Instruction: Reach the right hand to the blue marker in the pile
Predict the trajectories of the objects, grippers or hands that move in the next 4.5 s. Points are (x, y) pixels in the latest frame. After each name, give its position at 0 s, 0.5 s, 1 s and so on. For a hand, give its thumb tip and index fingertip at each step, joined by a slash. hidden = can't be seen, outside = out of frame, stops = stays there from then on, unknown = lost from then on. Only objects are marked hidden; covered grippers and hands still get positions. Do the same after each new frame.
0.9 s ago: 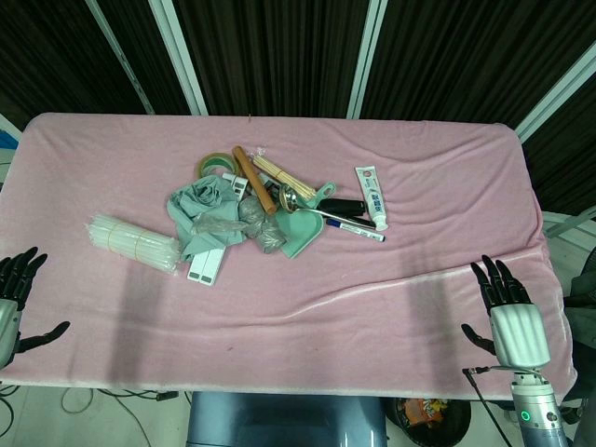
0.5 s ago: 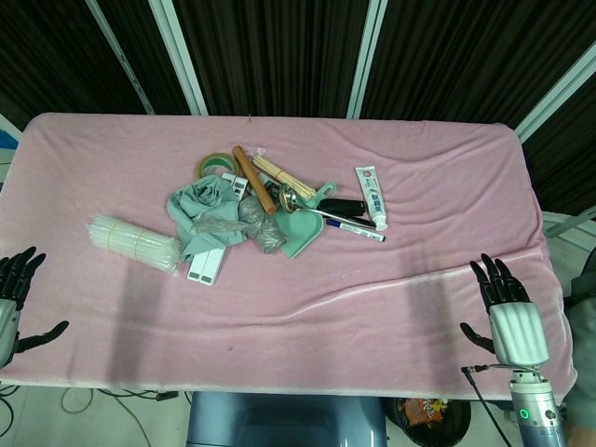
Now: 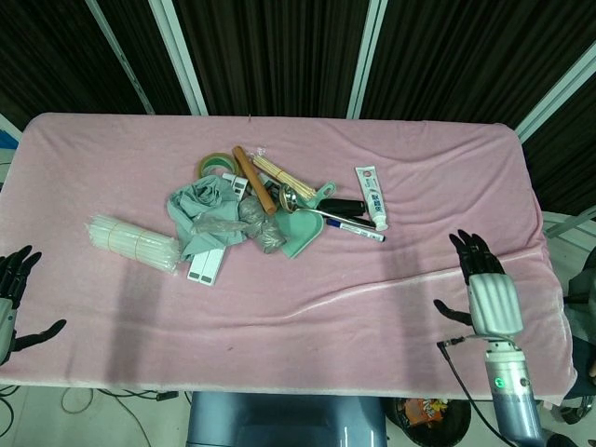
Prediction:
blue and white marker: (356, 230) (356, 230) (356, 230) (356, 230) (356, 230) (356, 232) (354, 236) (355, 248) (366, 265) (377, 282)
metal ladle with black handle: (324, 210) (324, 210) (324, 210) (324, 210) (324, 210) (325, 211) (322, 211) (321, 213) (328, 223) (336, 232)
right robot hand: (435, 301)/(451, 235) (380, 272)/(385, 232) (350, 252)/(350, 224) (356, 247)/(360, 220) (362, 247)/(367, 222) (364, 242)/(367, 227) (363, 242)/(364, 233) (364, 253)/(364, 244) (371, 272)/(374, 264) (379, 291)/(384, 284)

